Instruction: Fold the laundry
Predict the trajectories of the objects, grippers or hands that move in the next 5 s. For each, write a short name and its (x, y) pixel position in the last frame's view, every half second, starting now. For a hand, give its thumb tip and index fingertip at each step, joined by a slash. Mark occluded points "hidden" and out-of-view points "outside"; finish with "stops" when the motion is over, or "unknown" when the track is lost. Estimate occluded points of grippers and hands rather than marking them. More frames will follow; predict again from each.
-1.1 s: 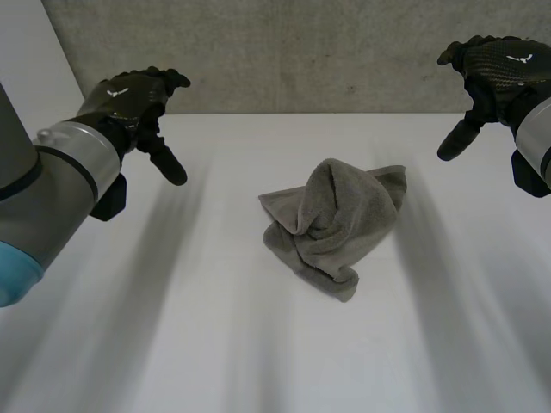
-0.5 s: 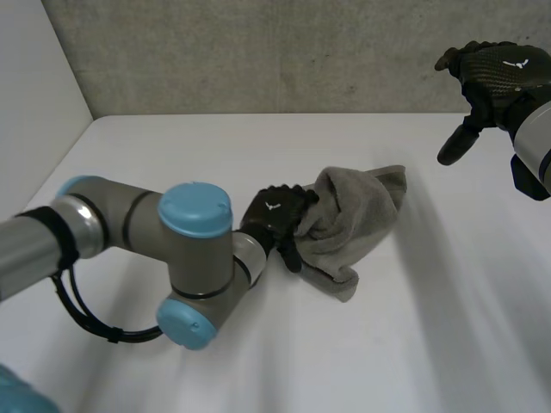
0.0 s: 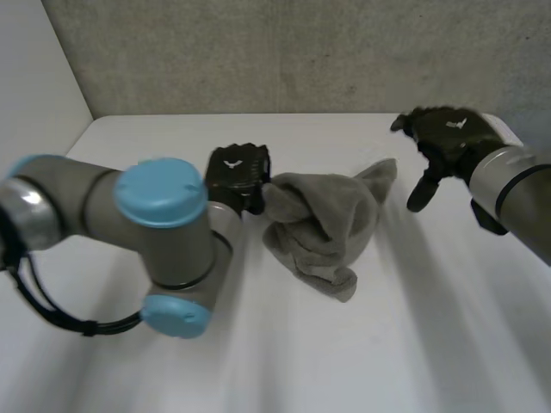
gray towel: (326, 224) (287, 216) (269, 209) (324, 219) (329, 258) (337, 233) (279, 221) (254, 246) (263, 268) (263, 268) (287, 238)
left hand: (257, 209)/(266, 185) (181, 214)/(193, 189) (127, 208)/(141, 178) (169, 187)/(182, 137) (230, 286)/(251, 203) (227, 233)/(243, 184) (186, 210)/(193, 180) (159, 244)/(167, 216) (149, 266)/(160, 241) (150, 267)/(160, 243) (186, 213)/(194, 146)
right hand: (412, 207)/(393, 129) (342, 183)/(325, 134) (296, 177)/(280, 150) (341, 235)/(317, 204) (358, 249)/(329, 210) (362, 193)/(336, 150) (348, 219)/(325, 188) (355, 264)/(320, 212) (376, 285)/(334, 222) (387, 309)/(363, 286) (423, 239)/(407, 212)

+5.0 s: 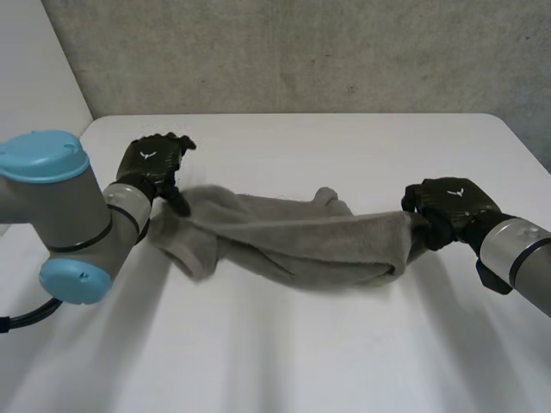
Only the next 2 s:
gray towel: (287, 238) (297, 237) (292, 201) (286, 164) (283, 142)
left hand: (186, 213)/(194, 146) (169, 244)/(177, 169) (150, 182)/(159, 127) (131, 120)/(142, 85) (120, 83)/(131, 60)
right hand: (423, 239)/(407, 212) (445, 237)/(431, 213) (477, 173)/(463, 147) (509, 109)/(494, 81) (528, 71)/(513, 42)

